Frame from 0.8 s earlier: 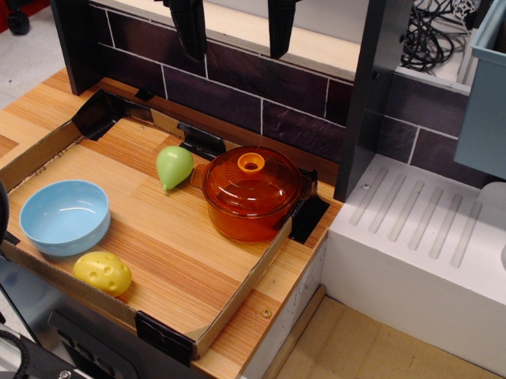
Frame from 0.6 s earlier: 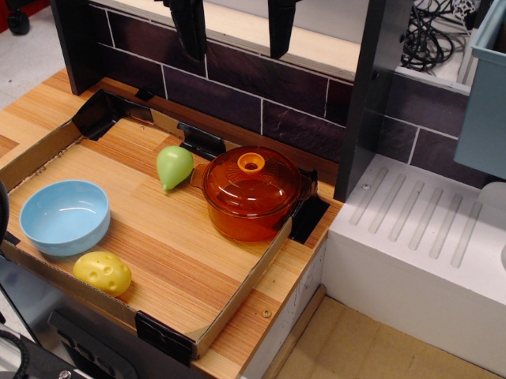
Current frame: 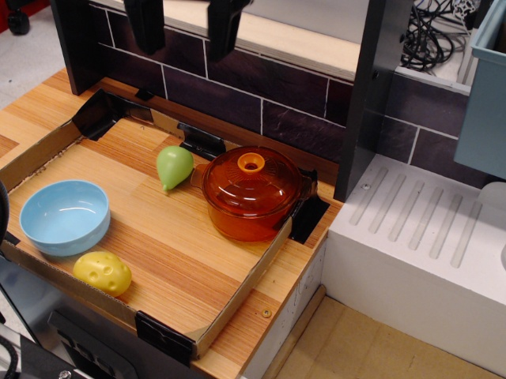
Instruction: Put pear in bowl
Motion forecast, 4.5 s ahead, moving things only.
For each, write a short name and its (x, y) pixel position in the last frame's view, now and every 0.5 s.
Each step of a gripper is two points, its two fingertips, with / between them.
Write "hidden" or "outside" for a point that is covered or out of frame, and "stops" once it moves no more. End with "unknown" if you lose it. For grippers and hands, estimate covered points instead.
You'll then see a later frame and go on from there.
green pear: (174, 167) (174, 167) (174, 167) (174, 167) (168, 160) (155, 142) (141, 125) (116, 115) (75, 180) (74, 218)
black robot gripper: (151, 51)/(219, 58) (121, 86)/(174, 99) (123, 131)/(174, 142) (129, 140)/(179, 151) (129, 143)/(179, 153) (122, 137)/(169, 145) (115, 130)/(160, 138) (95, 130)/(139, 137) (38, 165)/(86, 179) (21, 166)/(72, 181)

